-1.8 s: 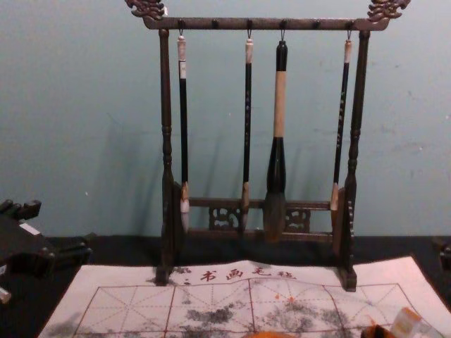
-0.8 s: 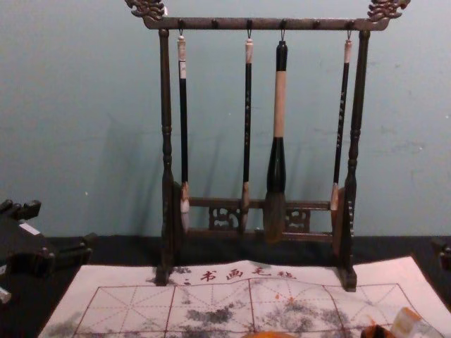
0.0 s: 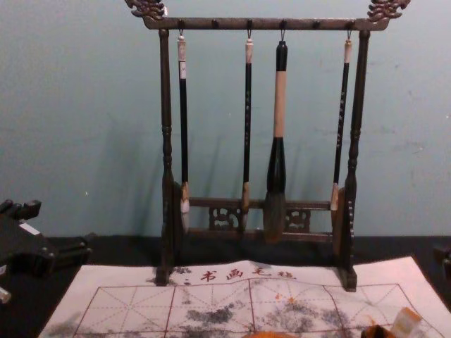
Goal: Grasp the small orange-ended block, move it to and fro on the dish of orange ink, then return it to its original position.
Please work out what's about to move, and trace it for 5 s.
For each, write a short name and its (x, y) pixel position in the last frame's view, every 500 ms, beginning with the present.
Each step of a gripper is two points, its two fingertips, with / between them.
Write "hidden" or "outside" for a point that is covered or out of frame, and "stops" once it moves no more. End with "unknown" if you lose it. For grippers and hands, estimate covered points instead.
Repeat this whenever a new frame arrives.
small orange-ended block: (400, 334) (400, 334) (400, 334) (400, 334) (400, 334) (400, 334) (401, 334) (400, 336) (399, 328) (398, 317) (378, 298)
right gripper: (438, 254)/(450, 222) (418, 301)/(450, 273) (390, 332)/(442, 307) (375, 337)/(426, 312) (373, 336)/(424, 311) (374, 336)/(422, 312) (382, 332)/(416, 313) (395, 328)/(411, 317) (399, 315)/(412, 306) (401, 300)/(413, 291) (381, 280)/(393, 270)

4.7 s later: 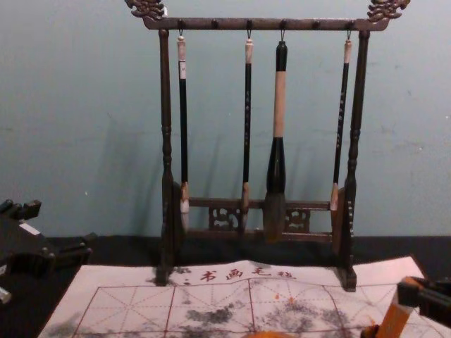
small orange-ended block: (397, 313) (365, 289) (333, 265) (285, 301) (275, 309) (274, 314) (273, 319) (279, 320) (288, 323) (293, 330) (280, 334)
right gripper: (402, 294)/(413, 284) (367, 270)/(379, 260) (333, 247)/(345, 236) (283, 281)/(294, 270) (271, 289)/(281, 277) (269, 295)/(280, 284) (267, 302)/(278, 290) (273, 303)/(283, 291) (283, 306)/(293, 294) (286, 315)/(296, 302) (272, 321)/(282, 307)

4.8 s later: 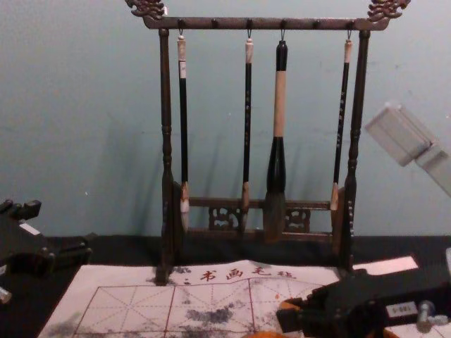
small orange-ended block: (290, 334) (270, 334) (257, 331) (264, 324) (281, 324) (287, 329) (275, 336) (254, 334) (251, 322) (269, 318) (278, 325)
right gripper: (281, 320)/(291, 307) (262, 321)/(272, 307) (250, 317)/(261, 303) (260, 308)/(270, 296) (277, 308)/(288, 296) (282, 315)/(292, 302) (269, 324)/(279, 310) (249, 321)/(259, 307) (247, 306)/(257, 294) (265, 301)/(275, 289) (273, 311)/(283, 298)

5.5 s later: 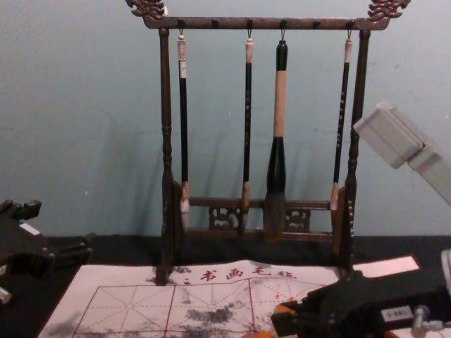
small orange-ended block: (283, 335) (273, 330) (263, 324) (267, 320) (273, 309) (278, 280) (302, 254) (358, 260) (387, 281) (393, 295) (395, 306)
right gripper: (276, 324)/(286, 310) (268, 316)/(278, 303) (259, 308)/(270, 296) (263, 304)/(273, 291) (269, 291)/(280, 279) (276, 262)/(287, 250) (301, 236)/(313, 225) (357, 242)/(369, 231) (387, 262)/(399, 252) (392, 275)/(404, 265) (393, 286)/(405, 276)

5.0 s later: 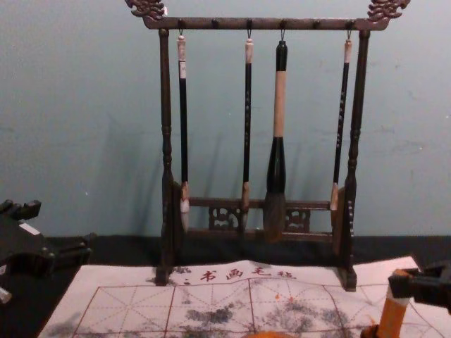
small orange-ended block: (395, 306) (393, 320) (391, 324) (390, 328) (388, 332) (394, 334) (399, 336) stops
right gripper: (393, 286)/(405, 276) (389, 304)/(400, 294) (386, 310)/(399, 299) (384, 316)/(398, 304) (381, 323)/(397, 308) (373, 328)/(403, 304) (365, 324)/(406, 292) (394, 236)/(442, 207) (408, 230)/(450, 201) (415, 248)/(450, 218) (420, 258)/(450, 228)

